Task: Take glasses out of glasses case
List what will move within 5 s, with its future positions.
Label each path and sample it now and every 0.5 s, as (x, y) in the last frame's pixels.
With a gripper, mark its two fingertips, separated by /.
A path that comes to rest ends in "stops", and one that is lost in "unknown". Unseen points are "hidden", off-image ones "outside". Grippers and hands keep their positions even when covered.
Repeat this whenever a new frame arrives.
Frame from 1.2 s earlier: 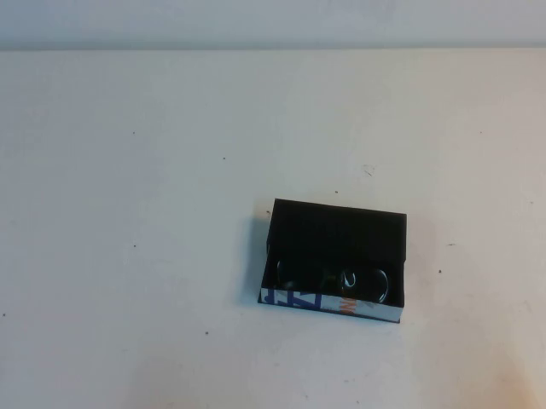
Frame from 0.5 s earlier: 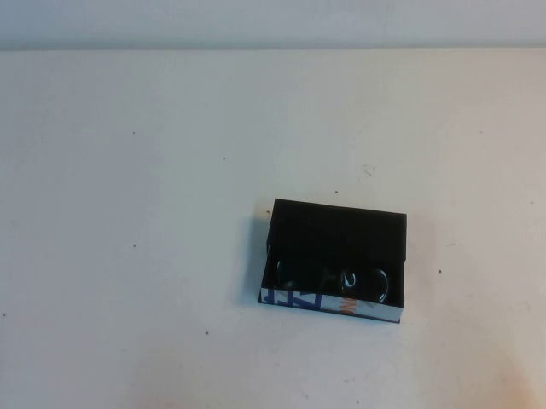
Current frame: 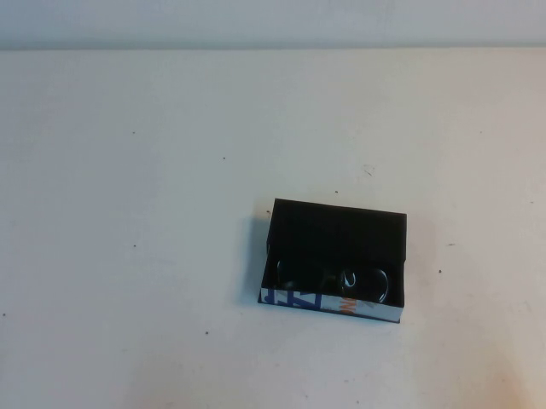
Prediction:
black-framed glasses: (332, 280) (332, 280) (332, 280) (332, 280) (333, 285) (334, 291) (334, 291) (336, 285) (346, 258) (483, 261) (479, 274)
robot's right gripper: outside outside outside outside (444, 218)/(444, 218) (359, 242)/(359, 241) (338, 286)/(341, 261) (333, 295)/(336, 272) (342, 257)/(343, 255) (482, 262)/(484, 261) (478, 306)/(481, 307)

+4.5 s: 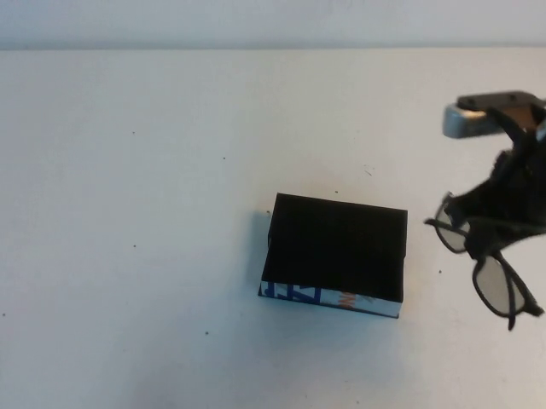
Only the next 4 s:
black-framed glasses: (483, 261) (479, 274) (474, 288) (471, 298) stops
robot's right gripper: (482, 262)/(484, 261) (478, 306)/(481, 307) (467, 301)/(486, 303) outside outside outside outside outside outside

